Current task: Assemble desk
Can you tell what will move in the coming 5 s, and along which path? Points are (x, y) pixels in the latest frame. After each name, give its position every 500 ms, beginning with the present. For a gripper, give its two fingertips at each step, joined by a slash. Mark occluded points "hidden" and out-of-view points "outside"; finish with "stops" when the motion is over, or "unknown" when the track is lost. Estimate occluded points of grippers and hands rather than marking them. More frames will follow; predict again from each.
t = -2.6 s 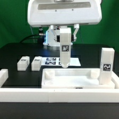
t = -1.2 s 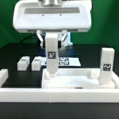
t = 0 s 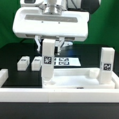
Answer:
white desk leg with tags: (48, 60) (54, 61) (52, 62) (50, 62) (49, 62) stops
white desk leg with tags: (107, 66) (107, 65) (107, 66) (105, 67) (104, 67) stops
gripper: (43, 53)/(54, 53) (48, 53)/(59, 54) (47, 54)/(58, 55) (43, 56)/(54, 57) (43, 56)/(53, 57) (39, 53)/(62, 55) (33, 41)/(58, 42) (34, 43)/(58, 43) (40, 45)/(64, 43) (40, 47)/(63, 45) (37, 50)/(61, 50)

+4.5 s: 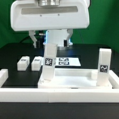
white desk leg with tags: (49, 63) (49, 63) (49, 62) (49, 62) (52, 63) (56, 63) stops
white desk top: (75, 80) (75, 80) (76, 79) (76, 79) (80, 79) (82, 79) stops
white desk leg with tags: (104, 67) (104, 67) (105, 67) (105, 67) (109, 67) (111, 67) stops
gripper: (40, 47)/(63, 45) (37, 50)/(61, 50) (43, 50)/(54, 50) (44, 50)/(54, 50) (46, 50)/(55, 50) (52, 50)/(57, 51) (53, 51)/(56, 52) (51, 51)/(64, 52) (48, 52)/(69, 52) (46, 53)/(70, 52) (46, 54)/(66, 52)

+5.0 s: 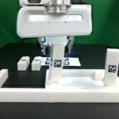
white desk leg with tags: (57, 64) (56, 64) (55, 64) (54, 64) (54, 64) (56, 64) (56, 64) (56, 64) (56, 64) (55, 64) (55, 64)
gripper: (46, 54)/(66, 52) (50, 53)/(60, 52) (50, 53)/(60, 53) (50, 53)/(59, 53) (52, 53)/(56, 54) (56, 53)/(57, 54) (52, 54)/(61, 55) (47, 54)/(66, 55) (45, 55)/(69, 55) (43, 56)/(67, 55) (49, 56)/(59, 56)

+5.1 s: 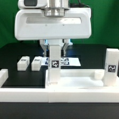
gripper: (49, 56)/(59, 56) (48, 56)/(58, 56) (48, 56)/(56, 56) (49, 56)/(54, 57) (50, 56)/(51, 57) (50, 56)/(60, 57) (46, 56)/(65, 57) (45, 57)/(69, 58) (46, 58)/(63, 58) (50, 58)/(60, 58) (49, 58)/(58, 59)

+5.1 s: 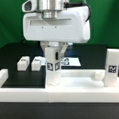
gripper: (49, 58)/(58, 59) (50, 57)/(55, 59) (54, 58)/(53, 59) (56, 57)/(52, 60) (54, 58)/(60, 61) (48, 59)/(65, 60) (45, 58)/(67, 59) (43, 59)/(63, 59) (48, 59)/(58, 59) (50, 59)/(56, 60) (50, 59)/(54, 61)

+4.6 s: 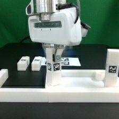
gripper: (50, 59)/(56, 60) (51, 59)/(53, 61) (54, 59)/(50, 61) (55, 58)/(53, 62) (51, 59)/(60, 62) (49, 59)/(69, 61) (43, 60)/(67, 61) (49, 61)/(59, 61) (51, 60)/(58, 62) (53, 60)/(56, 61) (56, 60)/(53, 62)

